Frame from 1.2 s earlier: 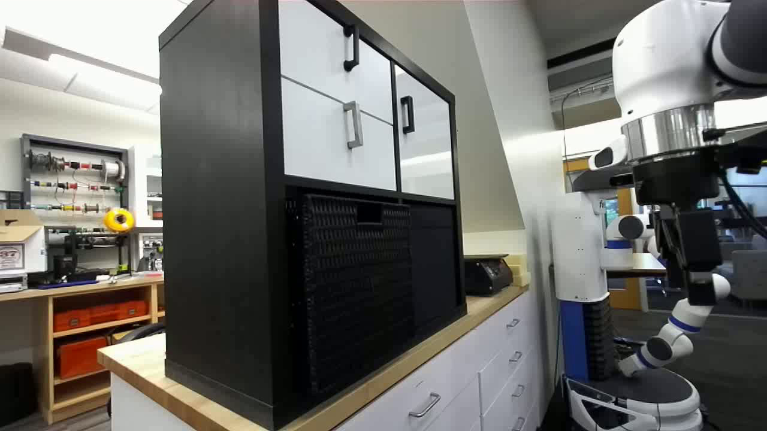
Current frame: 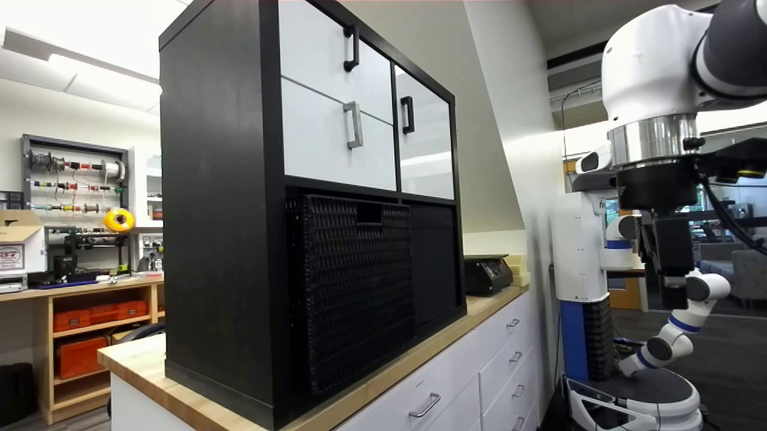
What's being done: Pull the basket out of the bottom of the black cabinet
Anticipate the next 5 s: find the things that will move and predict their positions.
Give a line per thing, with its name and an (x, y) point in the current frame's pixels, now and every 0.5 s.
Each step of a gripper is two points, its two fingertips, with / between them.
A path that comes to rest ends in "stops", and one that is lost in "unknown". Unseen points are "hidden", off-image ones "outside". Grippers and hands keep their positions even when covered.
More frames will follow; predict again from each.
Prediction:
gripper: (656, 292)/(673, 308) (583, 295)/(595, 311) (503, 290)/(515, 306) (452, 268)/(469, 286) (413, 236)/(431, 262) (389, 200)/(404, 227) (367, 182)/(382, 208) (344, 189)/(361, 219) (324, 196)/(342, 227) (316, 204)/(333, 234) (317, 215)/(327, 230)

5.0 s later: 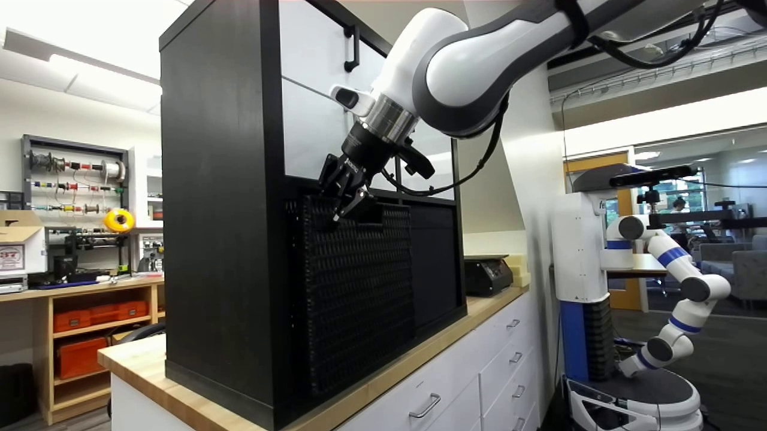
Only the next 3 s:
black woven basket: (336, 287) (345, 288) (362, 289) (373, 294) (379, 302) stops
gripper: (317, 215)/(327, 230) (335, 222)/(337, 224) (370, 213)/(373, 215) (391, 203)/(404, 211) (398, 173)/(428, 188) (428, 167)/(458, 170) (458, 161)/(474, 152)

